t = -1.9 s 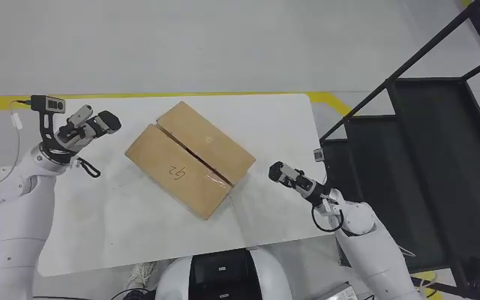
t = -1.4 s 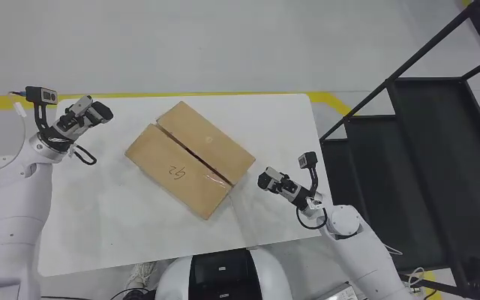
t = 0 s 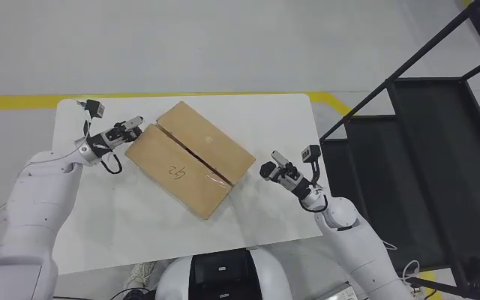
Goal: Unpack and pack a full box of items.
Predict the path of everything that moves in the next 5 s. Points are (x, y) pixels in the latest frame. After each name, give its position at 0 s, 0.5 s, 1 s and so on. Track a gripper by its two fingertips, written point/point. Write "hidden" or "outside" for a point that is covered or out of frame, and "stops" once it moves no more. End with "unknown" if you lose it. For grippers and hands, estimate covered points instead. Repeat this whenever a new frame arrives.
cardboard box: (191, 160) (197, 166) (201, 171) (206, 175) (209, 178) (209, 175) (212, 169) (210, 172) (212, 168) stops
robot's left gripper: (144, 128)/(141, 119) (151, 145)/(145, 133) (157, 163)/(154, 151) (156, 171)/(148, 157) (147, 145)/(122, 135) (151, 148)/(124, 138) (156, 151)/(130, 143) (159, 154)/(135, 145) (152, 144)/(119, 135) (148, 141)/(111, 131) (150, 142)/(115, 132)
robot's right gripper: (274, 151)/(262, 167) (281, 152)/(265, 168) (276, 150)/(264, 165) (287, 156)/(273, 173) (269, 165)/(260, 182) (278, 131)/(255, 152) (269, 102)/(259, 125) (262, 107)/(265, 129) (272, 138)/(263, 152) (260, 202)/(250, 213) (245, 227)/(242, 239)

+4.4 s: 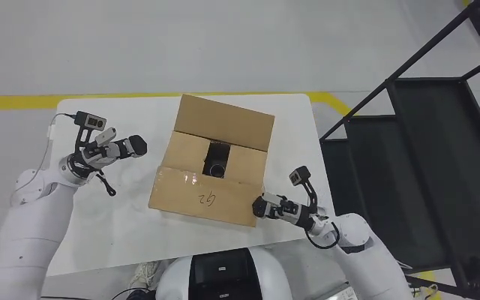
short metal tube: (217, 171) (217, 170) (217, 166) stops
robot's left gripper: (147, 141)/(110, 131) (150, 142)/(113, 132) (150, 141)/(114, 131) (146, 139)/(110, 129) (147, 139)/(109, 129) (147, 138)/(110, 129) (150, 140)/(114, 130) (151, 141)/(115, 132) (151, 141)/(114, 132) (147, 147)/(101, 136) (166, 166)/(135, 154)
robot's right gripper: (263, 194)/(253, 205) (249, 228)/(242, 238) (257, 198)/(251, 215) (272, 194)/(257, 204) (281, 138)/(270, 150) (268, 157)/(258, 163) (265, 218)/(251, 217) (231, 244)/(240, 235) (229, 244)/(235, 233) (220, 187)/(224, 193) (200, 175)/(214, 184)

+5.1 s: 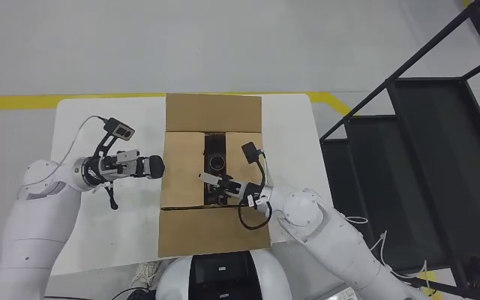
robot's left gripper: (166, 166)/(135, 154) (161, 154)/(128, 140) (137, 135)/(83, 126) (135, 136)/(98, 118) (146, 143)/(125, 120) (160, 148)/(147, 127) (156, 132)/(135, 120) (216, 145)/(227, 136) (231, 152)/(250, 143) (258, 152)/(271, 143) (266, 150)/(271, 132)
robot's right gripper: (200, 175)/(214, 184) (189, 175)/(209, 190) (140, 200)/(162, 196) (108, 209)/(138, 204) (170, 205)/(190, 201) (213, 208)/(223, 204) (235, 198)/(238, 195) (274, 188)/(269, 191) (269, 192)/(264, 195) (249, 227)/(245, 215) (278, 202)/(272, 199)

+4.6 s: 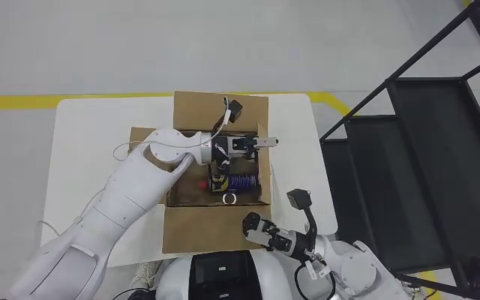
cardboard box: (215, 171) (217, 171) (218, 171) (218, 171) (218, 171) (218, 171) (218, 171) (207, 171) (194, 171) stops
short metal tube: (222, 163) (222, 163) (222, 163) (222, 163) (222, 163) (222, 163) (222, 163) (213, 162) (202, 161) stops
WD-40 spray can: (229, 183) (228, 183) (228, 183) (228, 183) (228, 183) (228, 183) (228, 183) (219, 182) (208, 181) stops
white tape roll: (229, 199) (229, 199) (229, 199) (229, 199) (229, 199) (229, 199) (229, 199) (221, 198) (211, 197) stops
robot's left gripper: (264, 152)/(276, 141) (257, 145)/(259, 127) (187, 134)/(161, 123) (140, 138)/(100, 127) (105, 140)/(70, 128) (129, 146)/(111, 129) (142, 145)/(138, 136) (122, 136)/(122, 136) (101, 138)/(101, 138) (61, 132)/(29, 121) (46, 119)/outside
robot's right gripper: (248, 236)/(244, 221) (288, 197)/(281, 196) (287, 171)/(291, 188) (280, 158)/(289, 178) (251, 159)/(268, 167) (234, 161)/(254, 167) (233, 163)/(252, 168) (226, 163)/(245, 169) (205, 168)/(230, 169) (184, 170)/(218, 165) (175, 164)/(219, 157)

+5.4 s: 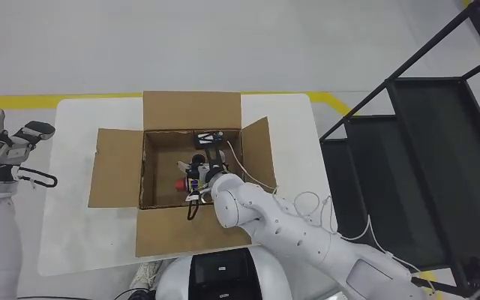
short metal tube: (199, 161) (199, 161) (199, 161) (199, 161) (199, 161) (199, 161) (199, 161) hidden hidden hidden (222, 161)
robot's right gripper: (176, 164)/(220, 157) (171, 154)/(218, 148) (220, 145)/(263, 154) (233, 149)/(270, 161) (229, 149)/(267, 162) (192, 153)/(240, 147) (176, 158)/(219, 150) (178, 162)/(218, 157) (183, 158)/(209, 156) (176, 158)/(195, 156) (194, 155)/(215, 150)

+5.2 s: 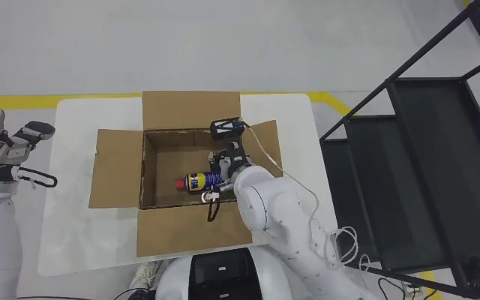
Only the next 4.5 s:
short metal tube: (222, 161) (262, 155) (298, 142) (299, 150) (297, 155) (296, 160) stops
robot's right gripper: (209, 154)/(230, 150) (251, 150)/(273, 149) (292, 131)/(311, 135) (294, 141)/(310, 146) (291, 148)/(306, 154) (291, 153)/(307, 160) (290, 139)/(325, 155) (250, 136)/(296, 134) (176, 164)/(223, 141) (174, 167)/(220, 144)

